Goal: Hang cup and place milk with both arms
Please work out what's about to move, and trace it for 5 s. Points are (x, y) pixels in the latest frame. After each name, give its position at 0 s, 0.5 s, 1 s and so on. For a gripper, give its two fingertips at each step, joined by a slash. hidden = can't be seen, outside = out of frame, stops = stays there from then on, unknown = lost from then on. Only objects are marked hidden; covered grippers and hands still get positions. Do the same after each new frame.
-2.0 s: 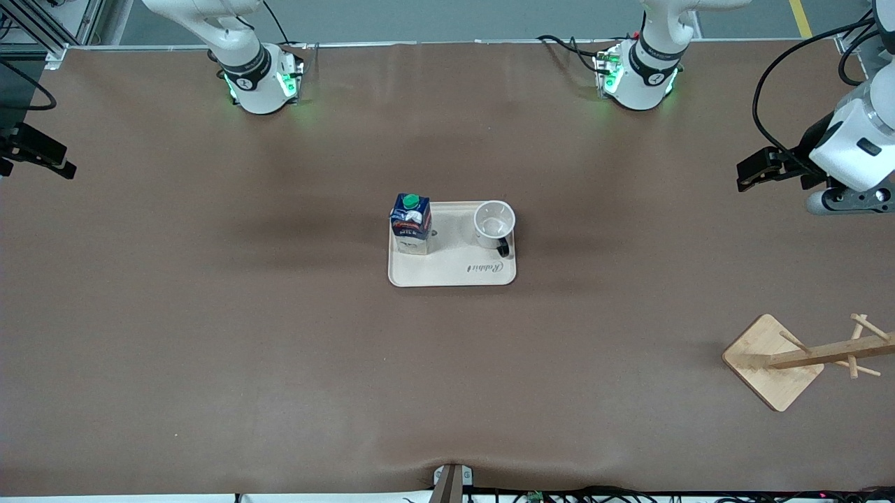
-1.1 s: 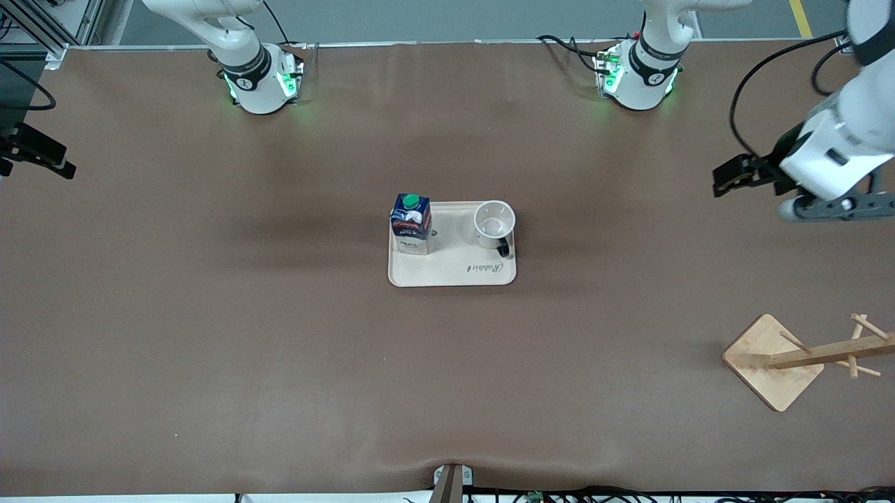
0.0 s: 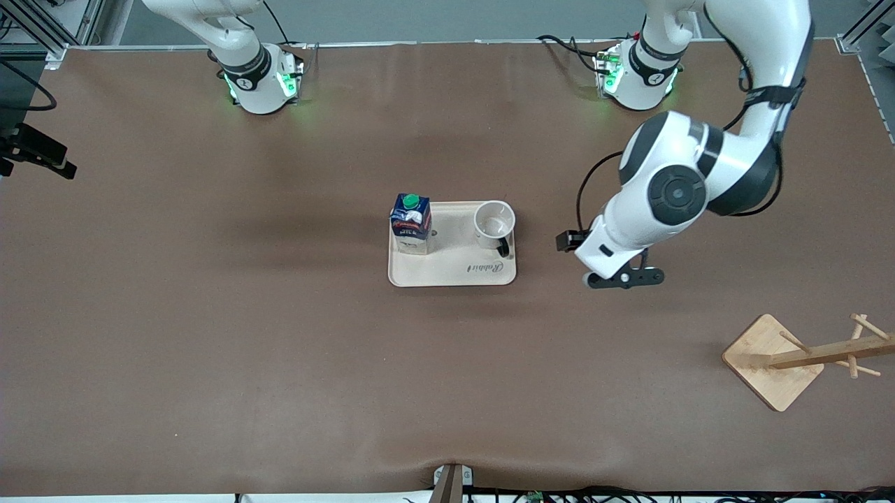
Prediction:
white smiley mug: (494, 225) (494, 225) (494, 225) (493, 226) (491, 226) (491, 232) (492, 243) (522, 256) (585, 268) (654, 268) (700, 263)
robot's left gripper: (568, 246)/(611, 243) (532, 239)/(572, 233) (510, 230)/(547, 222) (498, 222)/(525, 217) (495, 224)/(513, 220) (502, 224)/(504, 223) (500, 233)/(502, 232) (539, 252)/(542, 252) (601, 263)/(603, 262) (678, 265)/(681, 265) (731, 266)/(734, 267)
robot's right gripper: (13, 171)/(72, 174) (13, 171)/(72, 173) (16, 171)/(74, 174) (22, 175)/(80, 177) (30, 180)/(88, 181) (48, 186)/(105, 186) (85, 206)/(138, 205) (142, 208)/(185, 209) (236, 210)/(280, 216) (355, 202)/(395, 213) (385, 201)/(424, 212)

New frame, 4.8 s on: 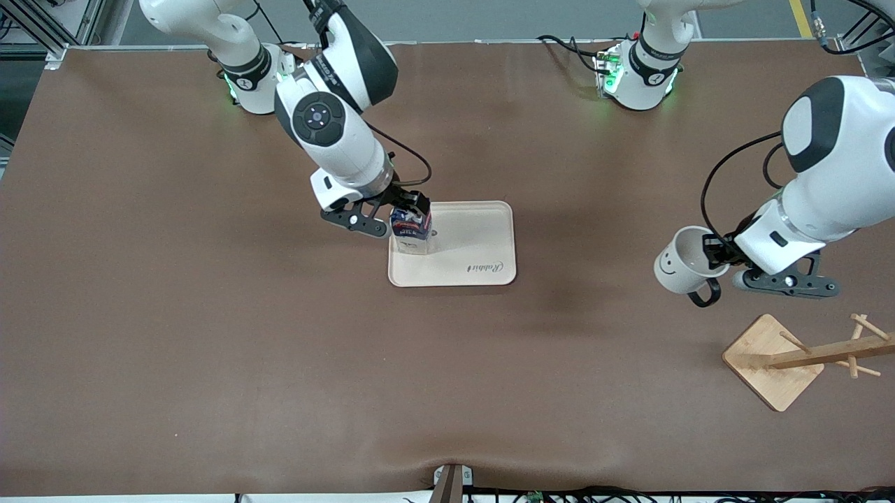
blue and white milk carton: (411, 224) (411, 224) (411, 224) (385, 224) (348, 226) (252, 233) (216, 230) (187, 227) (196, 219) stops
white smiley mug: (689, 263) (714, 264) (738, 265) (769, 267) (796, 270) (811, 281) (825, 282) (838, 284) (841, 294) (839, 311) (836, 328)
robot's left gripper: (712, 264)/(715, 264) (749, 268)/(753, 269) (765, 269)/(768, 269) (790, 270)/(793, 271) (826, 274)/(829, 275) (839, 285)/(843, 286) (858, 285)/(862, 285) (867, 289)/(871, 290) (870, 299)/(875, 301) (855, 298)/outside (843, 292)/outside
robot's right gripper: (379, 202)/(418, 214) (392, 202)/(430, 212) (396, 208)/(431, 216) (394, 207)/(418, 216) (335, 207)/(354, 216) (228, 217)/(250, 225) (153, 221)/(174, 228) (157, 213)/(175, 219) (165, 207)/(183, 212) (152, 204)/(190, 213) (132, 199)/(173, 207)

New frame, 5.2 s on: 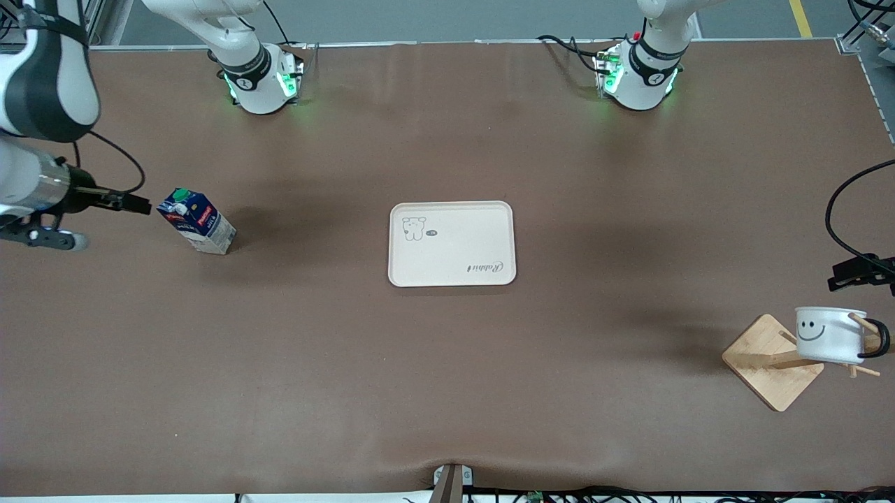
robot's left gripper: (833, 286)/(890, 290) (791, 260)/(845, 255) (786, 248)/(841, 244) (783, 225)/(841, 221) (755, 198)/(817, 196) (749, 188)/(808, 185) (753, 178)/(813, 173) (754, 178)/(813, 173) (755, 187)/(815, 183) stops
robot's right gripper: (100, 201)/(146, 209) (45, 213)/(95, 223) (20, 208)/(72, 202) (27, 173)/(76, 178) (47, 159)/(96, 163) (28, 159)/(82, 163) (21, 158)/(75, 163) (21, 158)/(75, 163) (21, 158)/(76, 163) (25, 158)/(79, 162) (30, 157)/(84, 160)

